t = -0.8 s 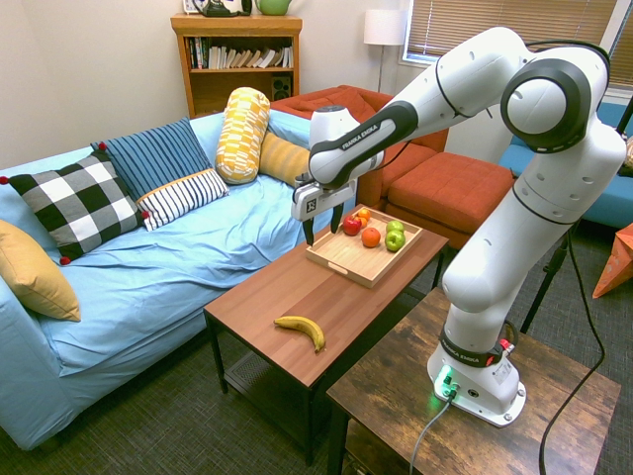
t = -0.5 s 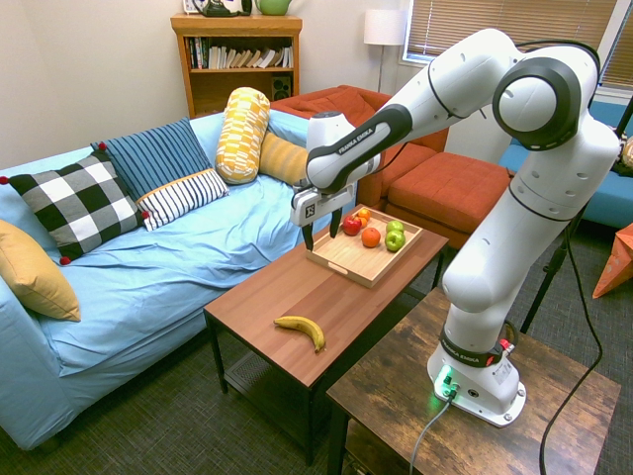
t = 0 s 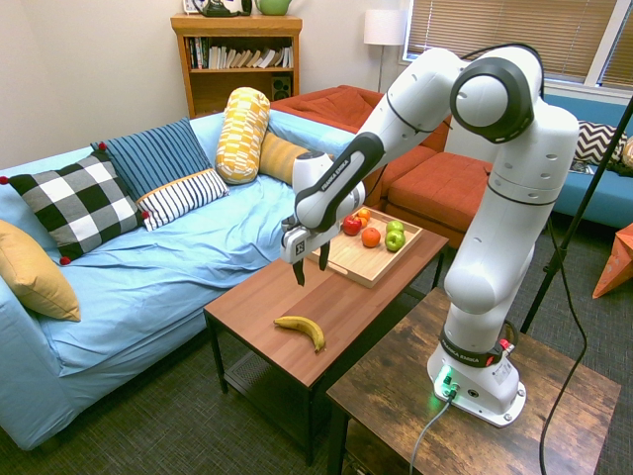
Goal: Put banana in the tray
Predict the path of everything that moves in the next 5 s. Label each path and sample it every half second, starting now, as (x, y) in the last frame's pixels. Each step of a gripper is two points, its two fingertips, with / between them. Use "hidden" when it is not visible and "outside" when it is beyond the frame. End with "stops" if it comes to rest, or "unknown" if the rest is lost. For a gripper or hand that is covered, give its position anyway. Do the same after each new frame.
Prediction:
yellow banana: (305, 328) (305, 328) (305, 328) (305, 328) (305, 328) (297, 322) (309, 275) (334, 236) (354, 239) (359, 249) (357, 254)
robot gripper: (302, 286)/(322, 270) (308, 314)/(327, 298) (308, 331)/(327, 314) (305, 333)/(322, 319) (305, 333)/(315, 322) (299, 326)/(305, 316) (309, 279)/(316, 271) (334, 240)/(342, 235) (354, 243)/(362, 238) (358, 251)/(366, 247) (357, 254)/(365, 250)

